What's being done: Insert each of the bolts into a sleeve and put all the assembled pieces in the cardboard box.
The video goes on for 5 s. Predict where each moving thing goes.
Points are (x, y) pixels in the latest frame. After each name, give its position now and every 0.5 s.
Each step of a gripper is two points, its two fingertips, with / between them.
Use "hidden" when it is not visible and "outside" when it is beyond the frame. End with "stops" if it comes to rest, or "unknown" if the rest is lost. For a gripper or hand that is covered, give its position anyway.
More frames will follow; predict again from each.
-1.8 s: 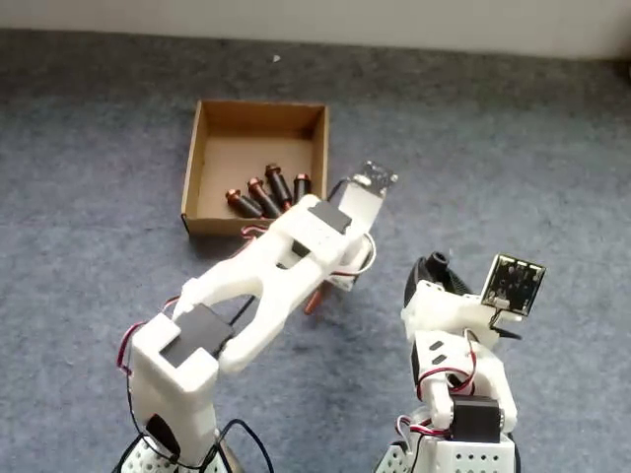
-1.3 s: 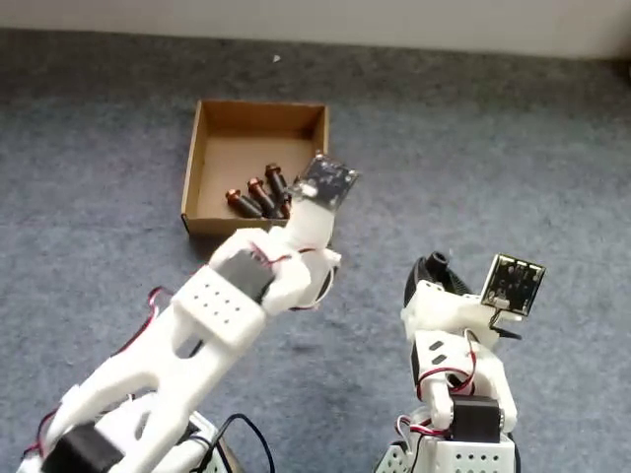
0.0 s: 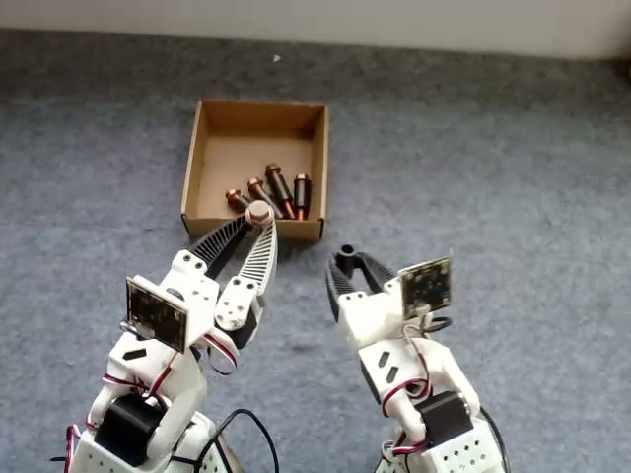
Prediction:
copper bolt: (260, 222) (255, 218) (261, 221) (276, 231) (270, 227) (280, 233) (297, 250) (312, 251) (330, 246) (358, 236) (365, 236)
black sleeve: (346, 259) (321, 258) (303, 260) (297, 266) (289, 272) (289, 272) (298, 263) (311, 258) (329, 251) (356, 241) (362, 241)
left gripper: (248, 217)/(270, 217) (243, 212)/(268, 214) (248, 215)/(275, 218) (264, 223)/(290, 228) (258, 220)/(284, 224) (268, 226)/(293, 232) (287, 242)/(310, 248) (295, 246)/(310, 257) (284, 266)/(307, 289) (230, 247)/(241, 252) (199, 262)/(208, 263)
right gripper: (333, 258)/(358, 255) (307, 256)/(332, 249) (290, 258)/(314, 247) (284, 264)/(305, 252) (276, 269)/(297, 257) (277, 269)/(298, 257) (289, 260)/(311, 249) (300, 256)/(325, 250) (315, 246)/(343, 241) (343, 233)/(371, 231) (350, 233)/(378, 231)

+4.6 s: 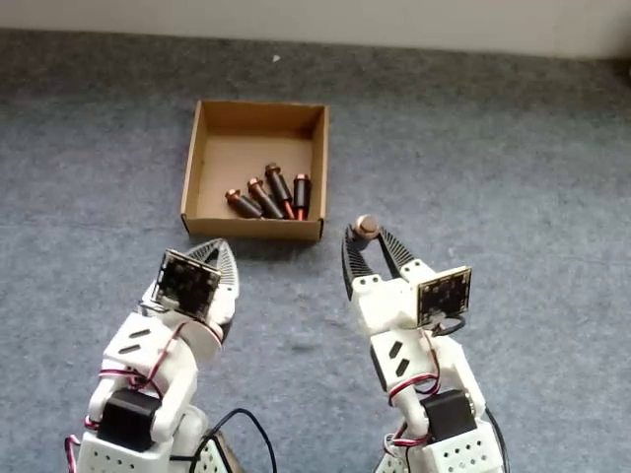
copper bolt: (364, 235) (365, 237) (364, 230) (362, 217) (335, 194) (302, 169) (292, 170) (290, 178) (288, 183) stops
black sleeve: (362, 238) (363, 241) (362, 236) (362, 225) hidden hidden hidden hidden (288, 185) stops
left gripper: (217, 241)/(225, 241) (195, 267)/(204, 268) (188, 292)/(197, 294) (191, 316)/(200, 318) stops
right gripper: (349, 231)/(378, 230) (350, 233)/(378, 232) (349, 229)/(377, 227) (347, 220)/(375, 218) (322, 199)/(347, 196) (291, 175)/(313, 171) (290, 174)/(312, 169) (295, 179)/(319, 172) (318, 199)/(342, 192) (360, 259)/(382, 252) (382, 310)/(402, 306)

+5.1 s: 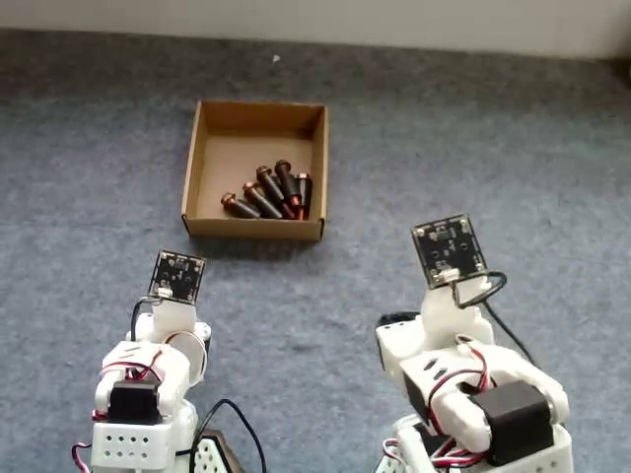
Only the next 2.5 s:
right gripper: (385, 318)/(405, 315) (396, 303)/(410, 301) (397, 305)/(409, 303) (402, 312)/(411, 311) (417, 335)/(426, 335) (417, 335)/(426, 335)

